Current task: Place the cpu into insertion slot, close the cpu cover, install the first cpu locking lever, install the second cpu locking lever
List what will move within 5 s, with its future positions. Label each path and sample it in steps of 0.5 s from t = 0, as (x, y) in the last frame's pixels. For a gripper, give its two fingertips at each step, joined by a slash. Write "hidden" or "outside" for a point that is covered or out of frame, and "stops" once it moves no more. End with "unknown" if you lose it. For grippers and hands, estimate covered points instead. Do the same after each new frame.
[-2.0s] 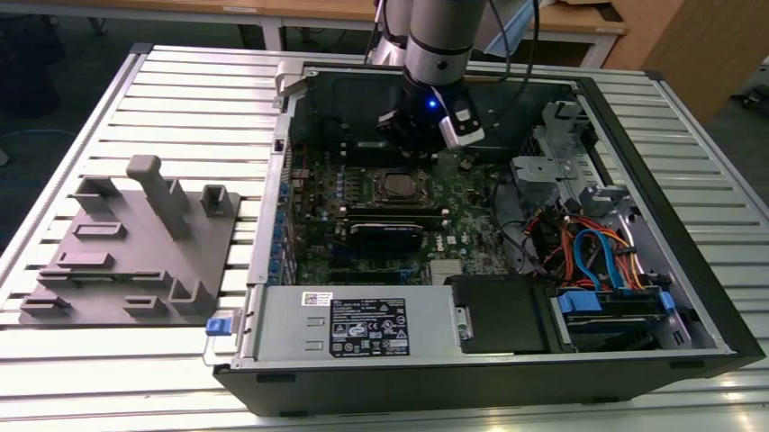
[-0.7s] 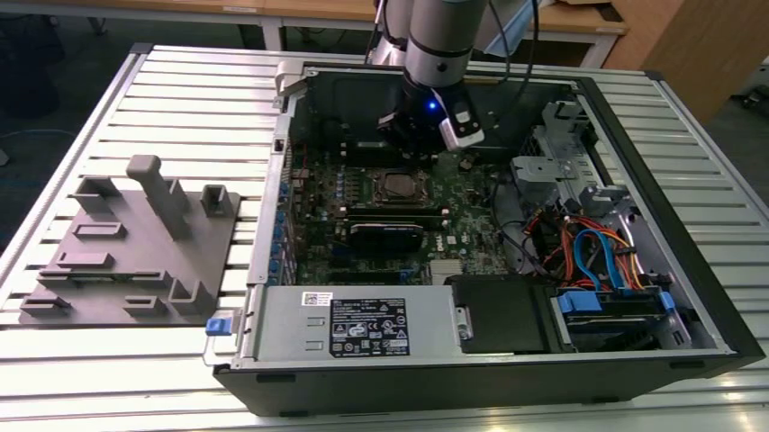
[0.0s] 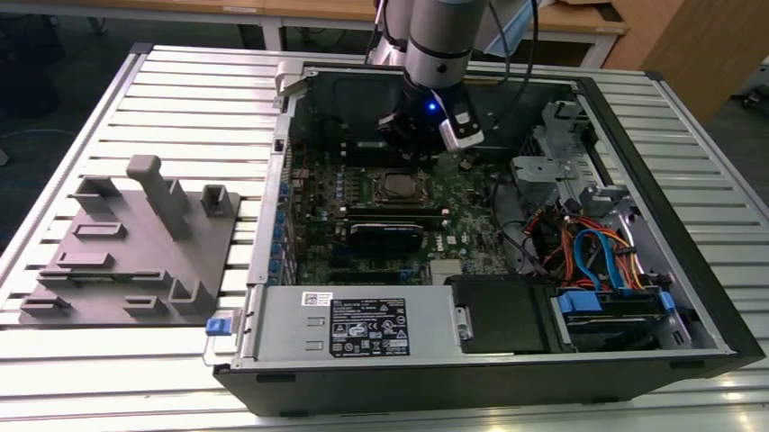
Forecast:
gripper: (410, 173)/(410, 173) (410, 173)/(410, 173) (410, 172)/(410, 172) (407, 172)/(406, 172) (403, 172)/(403, 172) (400, 171)/(400, 171) (400, 169)/(400, 169) (400, 168)/(400, 168) (398, 166)/(398, 166) (394, 165)/(394, 165) (392, 164)/(392, 164)

